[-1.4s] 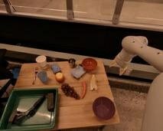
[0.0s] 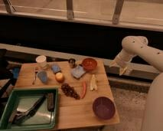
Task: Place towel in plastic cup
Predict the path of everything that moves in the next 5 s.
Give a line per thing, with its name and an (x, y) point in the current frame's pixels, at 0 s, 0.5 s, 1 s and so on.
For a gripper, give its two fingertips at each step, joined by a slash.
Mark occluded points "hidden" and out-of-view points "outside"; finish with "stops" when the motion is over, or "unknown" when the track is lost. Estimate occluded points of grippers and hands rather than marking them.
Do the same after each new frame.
robot's right gripper: (112, 66)/(123, 75) (112, 66)/(123, 75) (109, 65)/(120, 73) (93, 62)/(104, 69) (82, 62)/(93, 69) (81, 62)/(92, 69) (74, 65)/(85, 71) (71, 67)/(81, 73) (71, 69)/(81, 75) (73, 72)/(78, 75) (73, 72)/(76, 73)

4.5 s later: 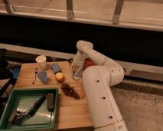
light blue towel: (78, 73) (78, 73) (73, 69) (69, 65) (63, 62) (56, 61) (51, 64) (46, 68) (41, 71) (46, 74) (45, 75)
robot's right gripper: (73, 72)/(78, 75) (73, 72)/(76, 73) (71, 65)/(74, 66) (64, 58)/(67, 59) (62, 57)/(65, 59) (54, 57)/(57, 58) (39, 64)/(42, 64) (36, 69)/(39, 69) (35, 68)/(43, 69) (34, 67)/(51, 70) (31, 65)/(48, 69)

